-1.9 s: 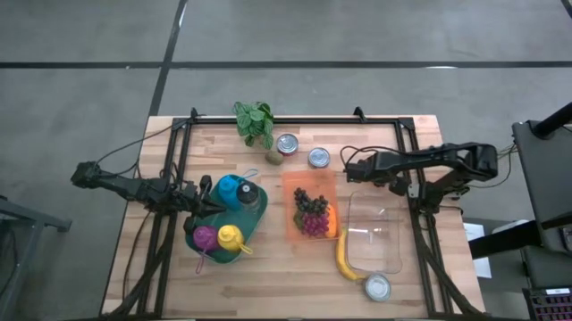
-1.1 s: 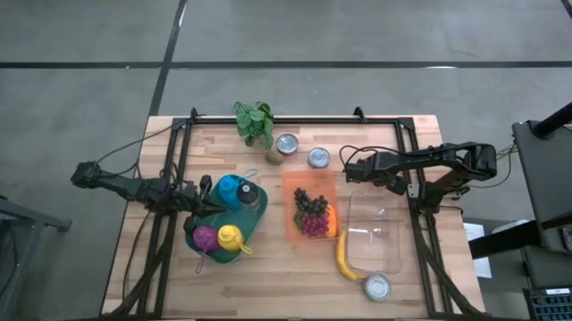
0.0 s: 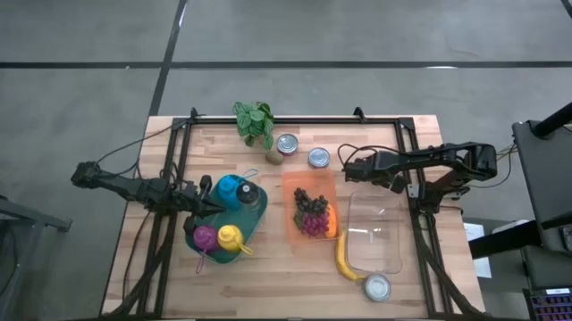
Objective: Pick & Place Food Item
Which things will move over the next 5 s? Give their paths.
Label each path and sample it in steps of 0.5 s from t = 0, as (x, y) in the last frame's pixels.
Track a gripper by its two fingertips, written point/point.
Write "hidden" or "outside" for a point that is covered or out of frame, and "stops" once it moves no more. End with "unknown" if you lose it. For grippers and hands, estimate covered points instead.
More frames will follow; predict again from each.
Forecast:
robot's right gripper: (374, 175)/(381, 178) (367, 171)/(383, 178) (374, 166)/(391, 176) (375, 158)/(392, 167) (372, 159)/(390, 168) (371, 164)/(388, 172) (371, 164)/(388, 172) (372, 165)/(383, 170) stops

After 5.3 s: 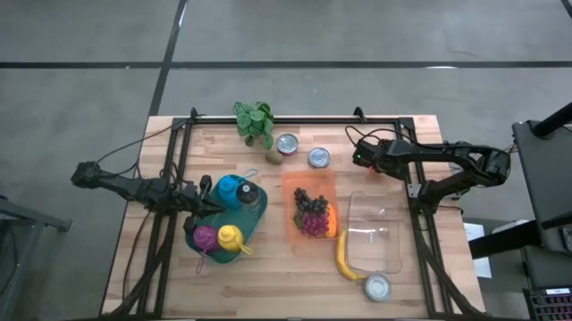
orange toy fruit: (377, 166) (377, 166) (377, 165) (376, 159) (368, 143) (348, 136) (330, 149) (315, 170) (311, 183) stops
robot's right gripper: (371, 163)/(382, 167) (371, 163)/(382, 168) (371, 163)/(383, 168) (370, 158)/(382, 162) (362, 139)/(376, 140) (343, 134)/(356, 131) (322, 153)/(332, 147) (307, 175)/(317, 169) (303, 190)/(313, 184) stops

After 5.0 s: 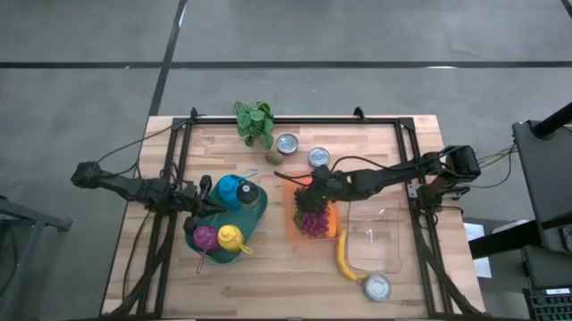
robot's right gripper: (303, 192)/(313, 186) (301, 194)/(314, 185) (299, 192)/(314, 183) (303, 179)/(317, 169) (306, 164)/(320, 153) (291, 154)/(301, 139) (271, 151)/(280, 137) (266, 159)/(273, 144) (268, 162)/(274, 147) stops

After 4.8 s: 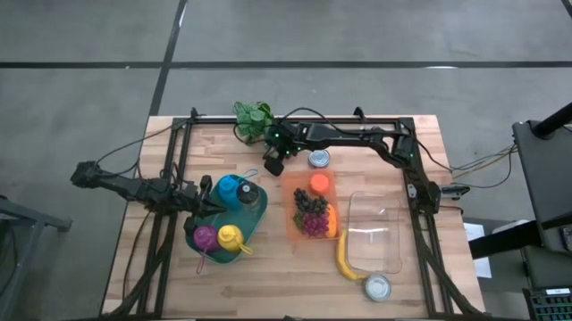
brown kiwi: hidden (274, 157) (272, 158) (272, 159) (275, 158) (280, 157) (287, 160) (297, 164) (297, 175) (296, 187) (294, 200)
robot's right gripper: (266, 163)/(274, 149) (267, 166)/(274, 152) (270, 168)/(274, 158) (270, 166)/(274, 158) (277, 171)/(282, 163) (284, 170)/(289, 162) (283, 157)/(288, 149) (297, 165)/(302, 156) (302, 194)/(307, 187) (303, 201)/(308, 193) (301, 203)/(309, 191)

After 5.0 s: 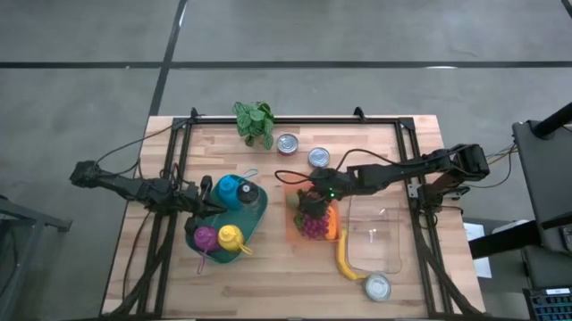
clear plastic container: (374, 233) (374, 233) (374, 233) (374, 233) (374, 233) (374, 233) (377, 229) (383, 214) (383, 210) stops
robot's right gripper: (301, 203)/(309, 191) (298, 200)/(307, 188) (308, 192)/(318, 179) (313, 217)/(325, 208) (316, 267)/(333, 263) (322, 285)/(341, 281) (339, 271)/(358, 269) (355, 252)/(375, 250) (337, 259)/(356, 257) (331, 267)/(350, 265) (330, 268)/(348, 265)

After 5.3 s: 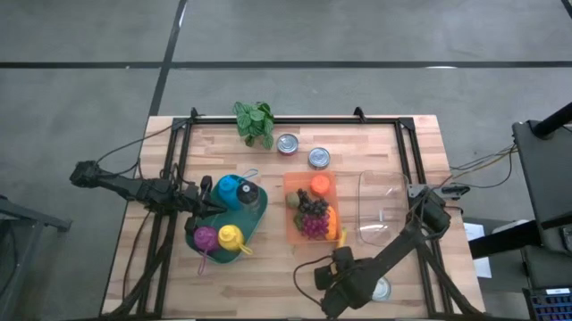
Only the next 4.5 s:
yellow banana: (342, 258) (342, 258) (342, 258) (342, 258) (342, 258) (342, 258) (343, 258) (341, 255) (336, 243) (333, 234)
robot's right gripper: (330, 268)/(348, 264) (334, 265)/(352, 261) (334, 265)/(351, 258) (331, 267)/(348, 261) (331, 268)/(345, 263) (335, 266)/(341, 264) (335, 265)/(340, 263) (337, 268)/(342, 266) (337, 268)/(342, 266) (321, 236)/(326, 233)

